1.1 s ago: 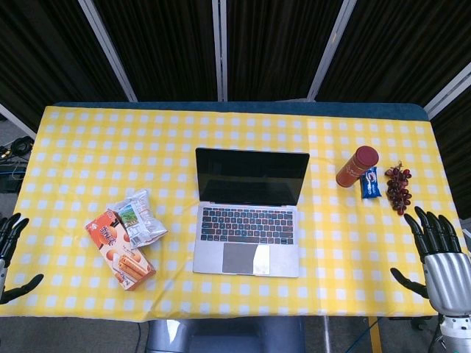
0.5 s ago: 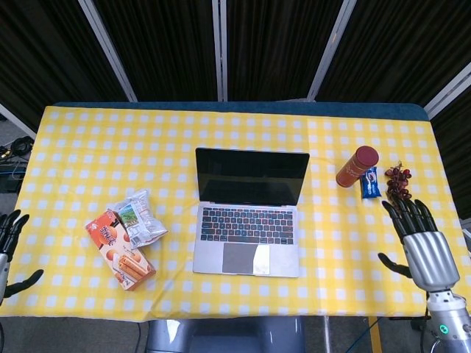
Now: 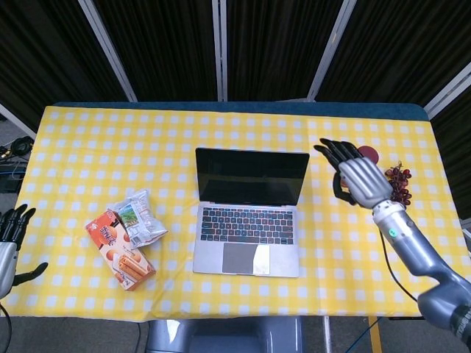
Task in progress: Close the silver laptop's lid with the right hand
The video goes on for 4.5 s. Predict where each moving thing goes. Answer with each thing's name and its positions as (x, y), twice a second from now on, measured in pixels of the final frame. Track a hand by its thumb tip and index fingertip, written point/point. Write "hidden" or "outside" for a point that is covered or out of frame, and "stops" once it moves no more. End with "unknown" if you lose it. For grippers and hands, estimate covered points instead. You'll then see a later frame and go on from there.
silver laptop: (249, 212) (249, 212) (249, 212) (248, 215) (246, 225) (244, 238) stops
right robot hand: (337, 175)/(315, 146) (294, 158)/(272, 134) (285, 162)/(266, 142) (282, 169)/(263, 152) (278, 188)/(256, 170) (273, 218)/(249, 201) (269, 247)/(244, 232) (268, 260)/(245, 250) (276, 263)/(256, 255) (281, 246)/(257, 235)

